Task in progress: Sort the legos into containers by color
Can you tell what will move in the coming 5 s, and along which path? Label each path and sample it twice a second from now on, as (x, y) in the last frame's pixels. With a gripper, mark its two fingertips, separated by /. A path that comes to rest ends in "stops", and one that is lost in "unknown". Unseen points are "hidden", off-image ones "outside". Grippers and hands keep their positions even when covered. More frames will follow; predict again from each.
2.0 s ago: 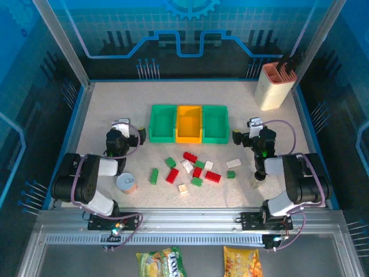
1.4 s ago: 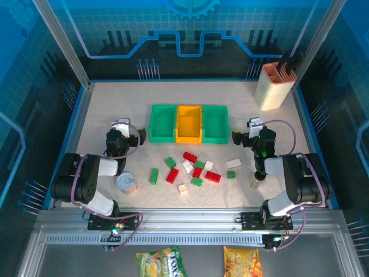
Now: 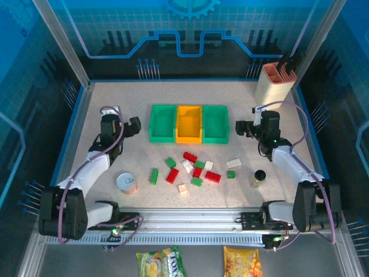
robot's left gripper: (115, 125)/(135, 120) (125, 130)/(144, 124) (125, 130)/(144, 127) (122, 128)/(142, 126) (120, 128)/(140, 125) stops
robot's right gripper: (240, 123)/(259, 123) (229, 142)/(247, 142) (219, 160)/(237, 157) (213, 168)/(231, 171) (206, 175)/(221, 180) (205, 176)/(221, 182) (206, 177)/(221, 182) (208, 177)/(221, 181) (210, 167)/(224, 170) (212, 137)/(226, 138) (211, 125)/(224, 125)

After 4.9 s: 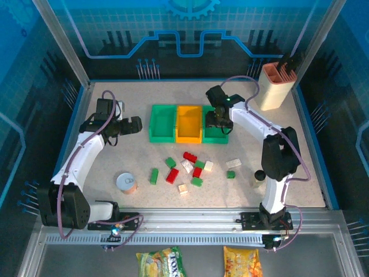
long green lego brick: (154, 176) (154, 176) (154, 176) (154, 176) (154, 176) (155, 176) (156, 175) (160, 166) hidden hidden (191, 126)
robot's left gripper: (117, 127)/(137, 124) (117, 128)/(138, 125) (121, 130)/(140, 126) (140, 141)/(156, 140) (148, 166)/(160, 166) (151, 177)/(159, 177) (152, 178)/(157, 178) (155, 170)/(160, 170) (174, 140)/(179, 141) (189, 122)/(193, 123) (188, 125)/(193, 126)
robot's right gripper: (211, 125)/(224, 125) (209, 124)/(223, 124) (208, 122)/(223, 123) (213, 122)/(228, 123) (215, 128)/(231, 129) (214, 129)/(230, 129) (214, 129)/(230, 129) (215, 129)/(230, 130) (221, 129)/(236, 130) (229, 132)/(245, 134) (232, 135)/(248, 136)

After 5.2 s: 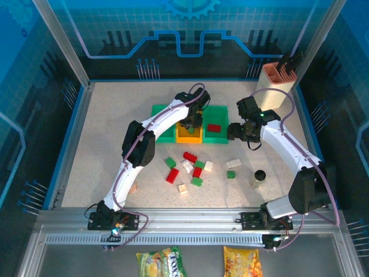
white lego brick: (187, 166) (187, 166) (187, 166) (187, 166) (187, 166) (187, 166) (187, 166) (186, 165) (184, 165) (182, 164) (171, 145)
robot's left gripper: (188, 125)/(194, 126) (187, 122)/(194, 123) (181, 129)/(188, 131) (178, 150)/(186, 152) (179, 161)/(190, 161) (180, 166)/(193, 165) (182, 167)/(193, 165) (181, 167)/(191, 166) (179, 168)/(186, 167) (178, 165)/(185, 164) (166, 145)/(173, 145)

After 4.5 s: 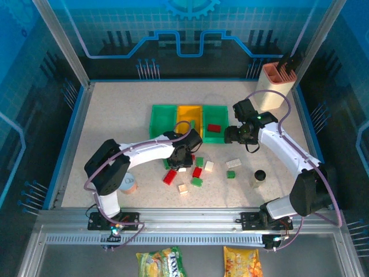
white lego brick: (182, 165) (172, 146) (163, 129) (165, 122) (165, 127) stops
robot's left gripper: (178, 166)/(185, 165) (168, 147)/(174, 146) (160, 129)/(166, 129) (162, 122)/(168, 122) (161, 125)/(168, 125) (160, 121)/(168, 122) (152, 123)/(161, 122) (142, 130)/(151, 130) (140, 132)/(149, 134) (140, 132)/(149, 133) (127, 133)/(137, 133)
robot's right gripper: (229, 139)/(245, 140) (229, 139)/(245, 140) (229, 140)/(245, 141) (229, 141)/(246, 142) (230, 141)/(247, 142) (230, 142)/(246, 142) (226, 149)/(242, 149) (228, 160)/(244, 159) (226, 164)/(242, 162) (228, 166)/(241, 164) (222, 156)/(235, 154)

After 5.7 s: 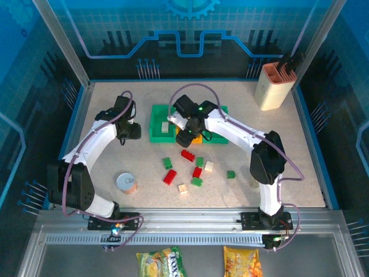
robot's right gripper: (183, 142)/(191, 132) (166, 137)/(168, 125) (158, 130)/(160, 118) (158, 130)/(160, 117) (160, 130)/(163, 116) (172, 128)/(183, 119) (186, 142)/(199, 141) (184, 150)/(201, 154) (181, 149)/(197, 155) (180, 150)/(196, 157) (181, 153)/(196, 159)

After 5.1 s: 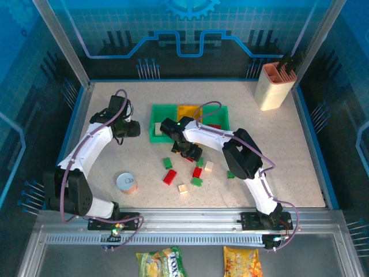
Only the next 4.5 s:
long red lego brick: (188, 156) (194, 153) (200, 149) (206, 144) (211, 130) (216, 115) stops
robot's left gripper: (127, 131)/(136, 131) (127, 131)/(136, 131) (127, 131)/(136, 131) (127, 131)/(136, 131) (127, 131)/(136, 131) (127, 131)/(136, 131) (127, 131)/(136, 131) (129, 133)/(139, 133) (146, 142)/(156, 142) (155, 156)/(167, 156)
robot's right gripper: (181, 153)/(195, 158) (183, 153)/(195, 157) (184, 151)/(197, 152) (203, 143)/(217, 142) (212, 124)/(225, 123) (210, 115)/(223, 115) (208, 115)/(223, 115) (210, 110)/(226, 110) (217, 117)/(234, 118) (220, 125)/(236, 125)

